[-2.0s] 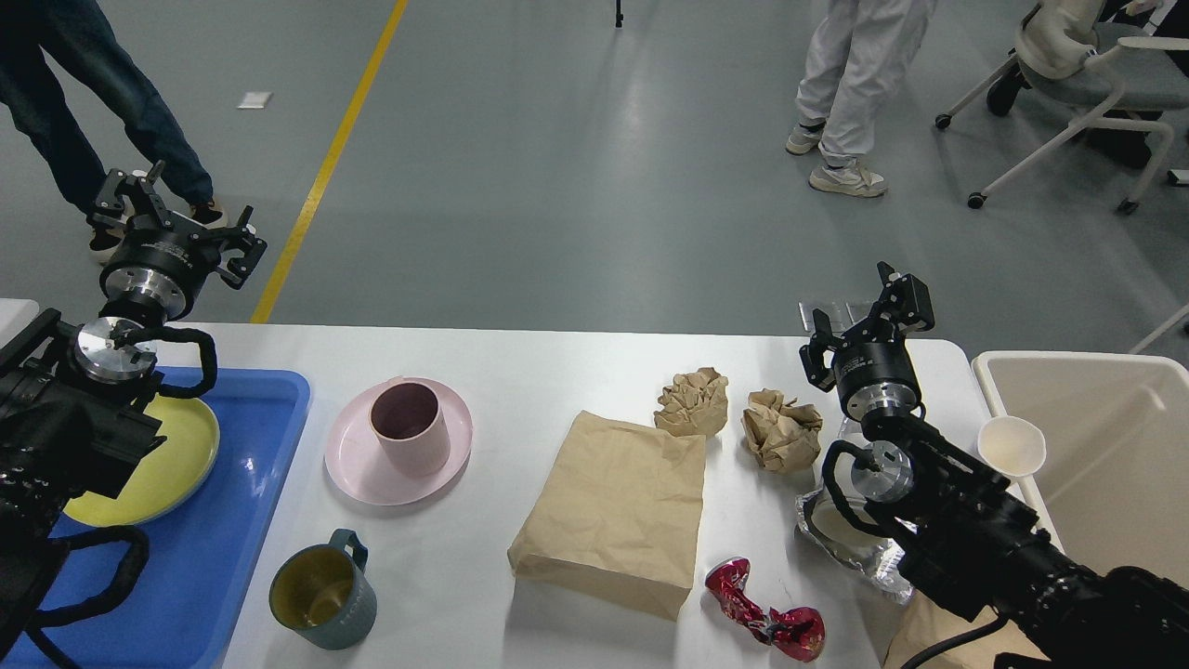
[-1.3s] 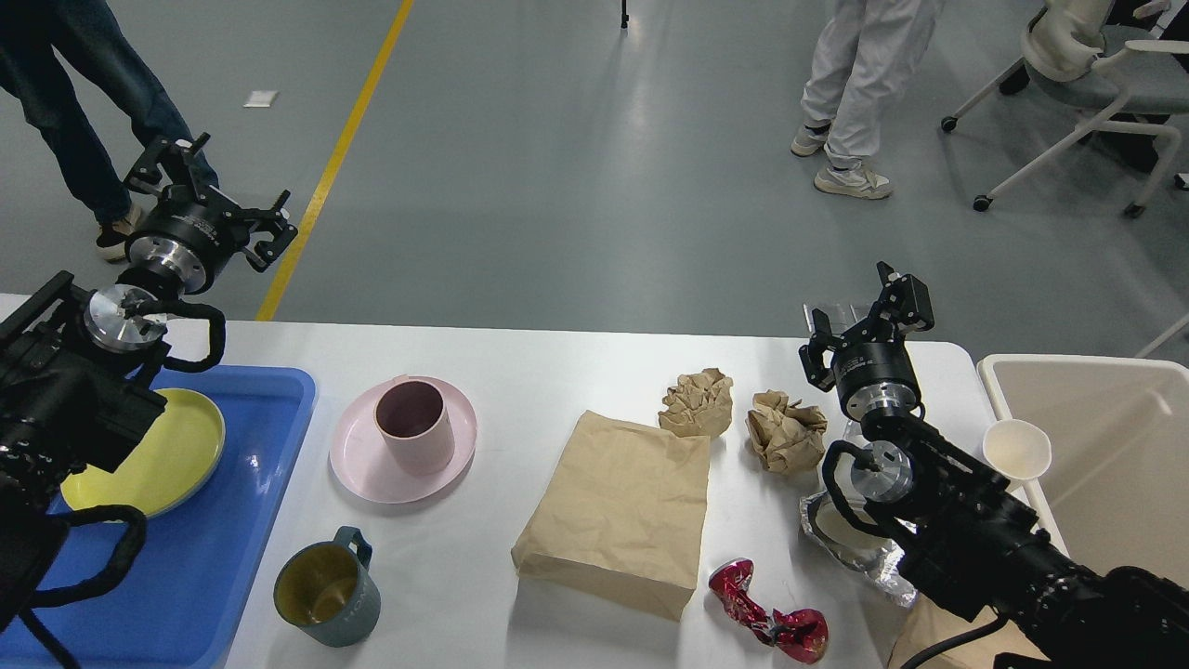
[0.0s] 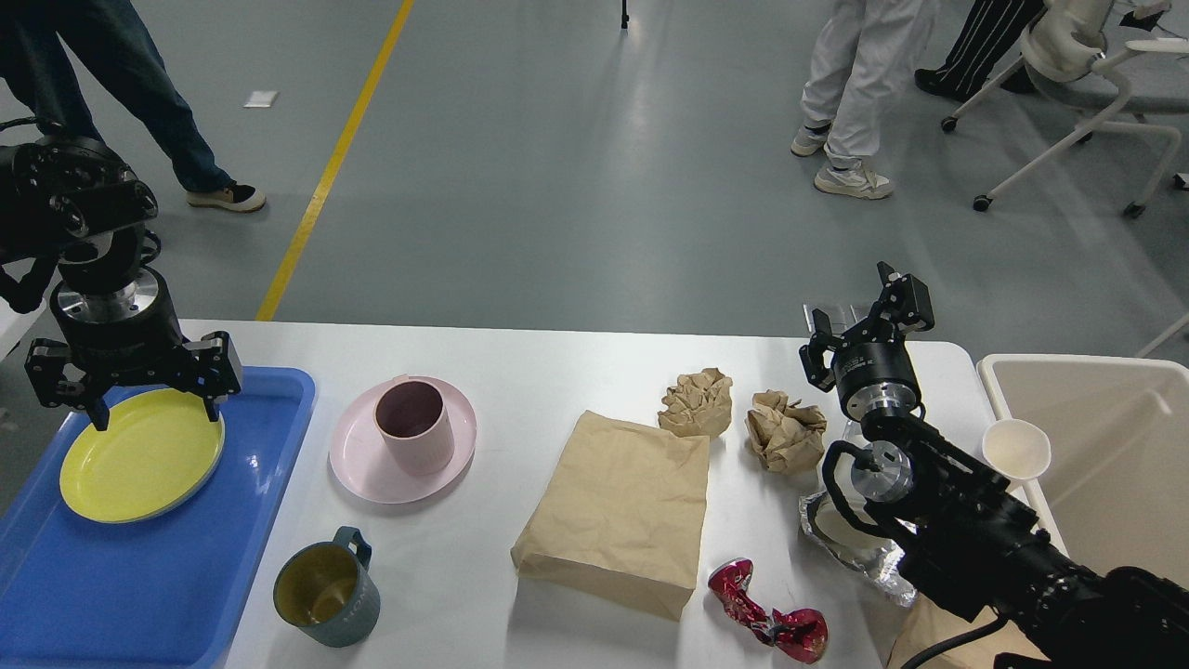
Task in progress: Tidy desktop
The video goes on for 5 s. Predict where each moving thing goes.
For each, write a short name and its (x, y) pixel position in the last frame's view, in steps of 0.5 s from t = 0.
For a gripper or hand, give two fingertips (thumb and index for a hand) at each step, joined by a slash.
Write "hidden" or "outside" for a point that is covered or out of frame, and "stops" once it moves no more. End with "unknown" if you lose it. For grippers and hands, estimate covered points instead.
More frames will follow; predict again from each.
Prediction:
dark teal mug: (323, 593) (323, 593) (323, 593) (324, 593) (329, 595) (304, 599) (138, 546) (26, 542) (19, 569) (30, 587) (30, 599)
bystander hand on the right: outside (41, 17)/(34, 32) (133, 43)/(124, 54) (260, 51)/(251, 64) (319, 33)/(305, 50) outside outside (625, 29)/(618, 42) (723, 21)/(715, 34) (810, 72)/(803, 85) (871, 115)/(862, 126)
robot's left gripper: (218, 412)/(117, 419) (239, 515)/(133, 512) (297, 579)/(205, 577) (309, 577)/(244, 578) (291, 610)/(290, 610) (275, 617)/(275, 617) (85, 566)/(85, 566) outside outside outside outside

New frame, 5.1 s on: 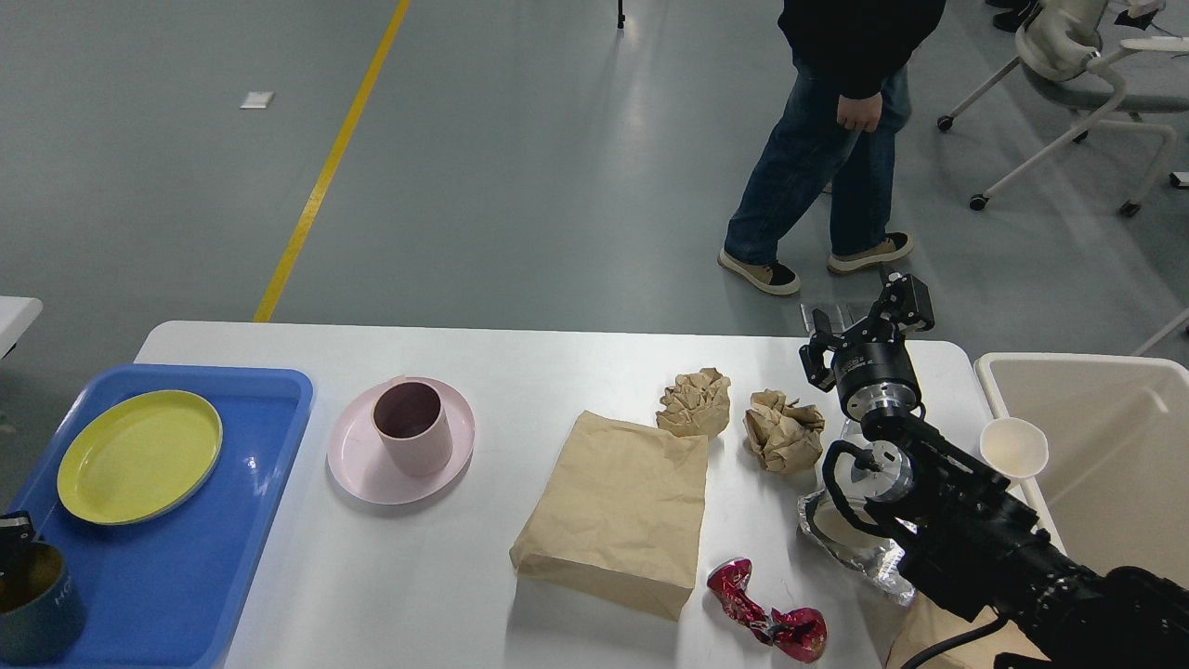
pink mug: (411, 427) (411, 427) (411, 427) (411, 427) (411, 427) (411, 427) (407, 429) (403, 430) (397, 434) (388, 409) (288, 346)
bystander hand on the right: (877, 119)/(868, 130) (987, 93)/(976, 106) (1035, 98)/(1042, 115) (1032, 98)/(1043, 113) (966, 48)/(968, 71) (983, 50)/(981, 80) stops
robot's left gripper: outside (16, 543)/outside (52, 420)/outside (182, 275)/(79, 284) (376, 331)/(295, 330) (394, 356)/(319, 358) (395, 389)/(324, 396) (376, 410)/(350, 414) (362, 431)/(362, 431) (349, 392)/(349, 392) (221, 342)/(221, 342)

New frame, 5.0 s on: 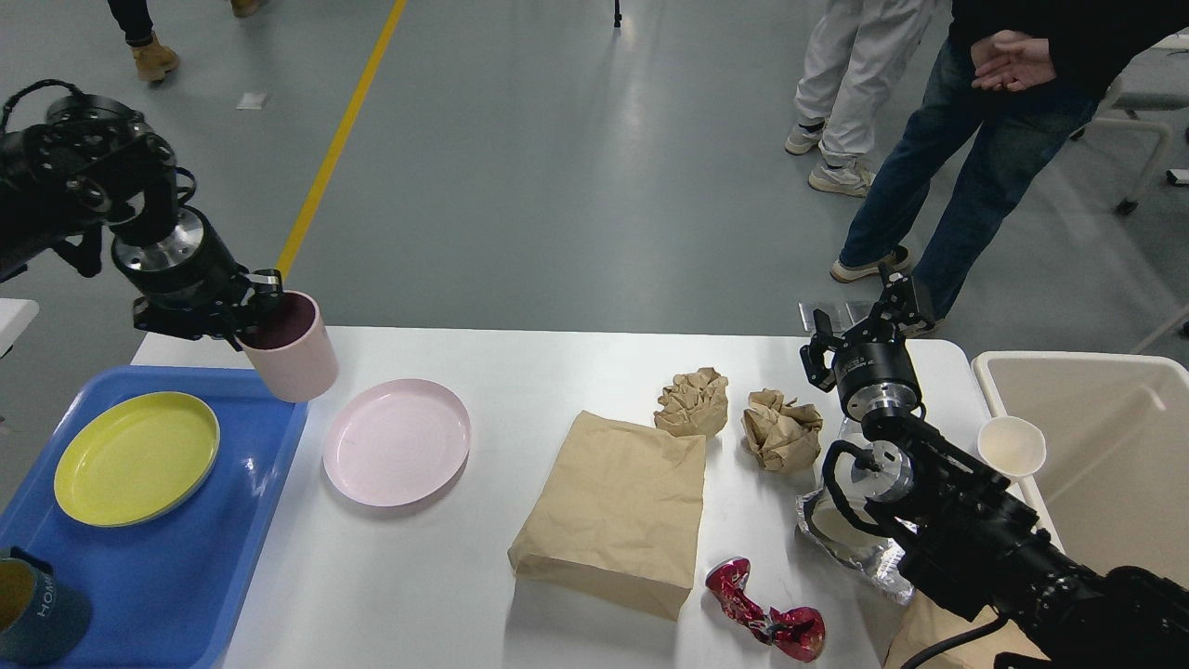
pink mug: (288, 346) (186, 480) (189, 534) (154, 561) (149, 572) (144, 582) stops
bystander hand on the right: (975, 54)/(973, 84) (979, 58)/(977, 87) (979, 60)/(977, 87) (999, 67)/(994, 96) (991, 57)/(986, 86) (982, 48)/(978, 76) (975, 42)/(973, 71) (987, 65)/(986, 87) (999, 86)/(997, 105) (1013, 94)/(1013, 115) (1012, 93)/(1012, 113)
robot's left gripper: (220, 343)/(220, 343) (138, 472)/(138, 472) (143, 531)/(143, 531) (105, 554)/(105, 554) (149, 537)/(60, 568) (136, 455)/(38, 483) (218, 269)/(116, 276) (356, 344)/(281, 355) (404, 409)/(335, 424) (383, 444)/(315, 463) (378, 457)/(312, 477)

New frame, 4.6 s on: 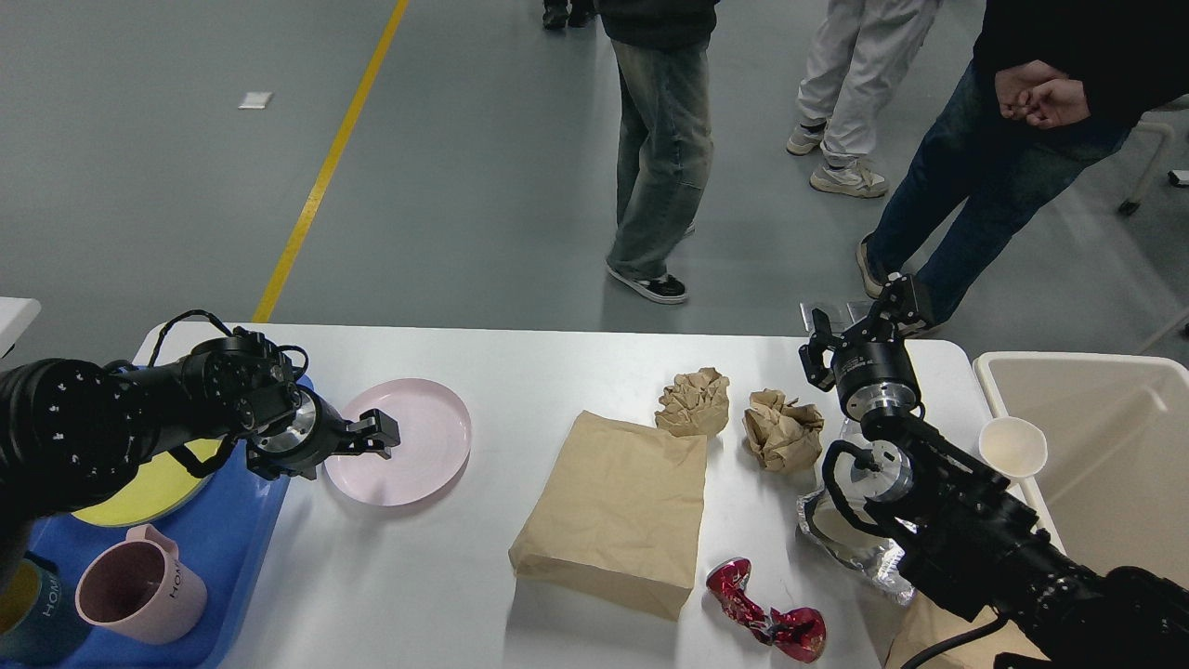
pink plate: (399, 442) (399, 442) (399, 442) (399, 442) (407, 464) (420, 508) (398, 445) (331, 342) (203, 361) (140, 410) (125, 432)
robot's left gripper: (384, 445)/(317, 464) (379, 458)/(313, 478) (379, 462)/(320, 481) (376, 475)/(331, 490) (363, 490)/(346, 495) (350, 522)/(350, 522) (327, 457)/(327, 457) (220, 331)/(220, 331) (102, 378)/(102, 378) (28, 459)/(28, 459) (37, 457)/(27, 464)

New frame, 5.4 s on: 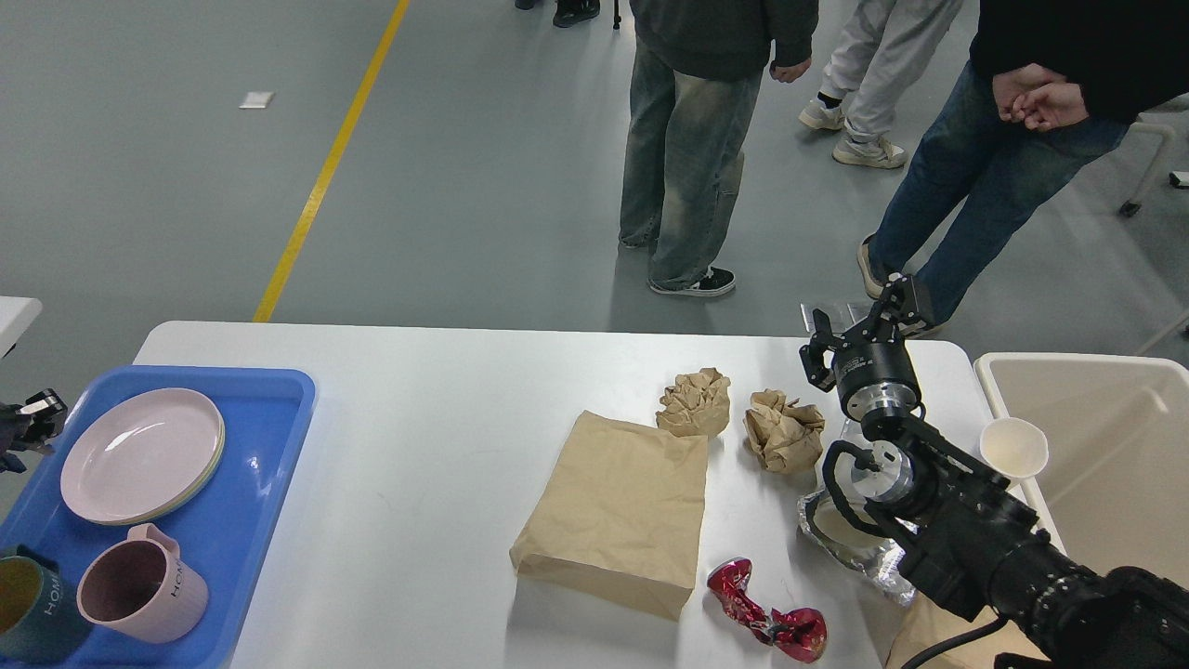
robot's left gripper: (50, 431)/outside (85, 371)/(20, 425) (152, 342)/(149, 411) (89, 247)/(153, 302) (74, 219)/(144, 274) (137, 216)/(202, 271) (219, 265)/(274, 317) (198, 260)/(263, 303) (174, 250)/(248, 287) (163, 249)/(239, 283) (163, 249)/(239, 283)

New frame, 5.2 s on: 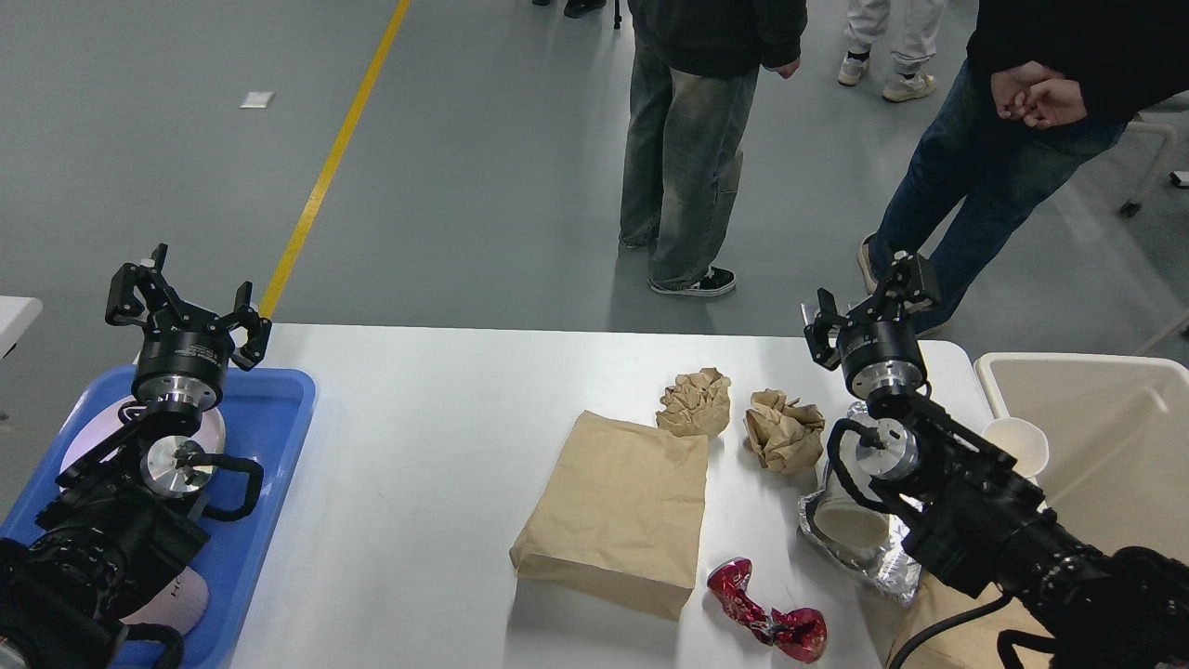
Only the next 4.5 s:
robot's right gripper: (886, 239)/(827, 283) (1056, 179)/(985, 228) (1050, 185)/(980, 234) (1031, 160)/(961, 210) (856, 138)/(851, 201) (784, 310)/(843, 346) (728, 323)/(800, 348) (701, 385)/(779, 401) (675, 473)/(745, 493) (666, 497)/(708, 512)

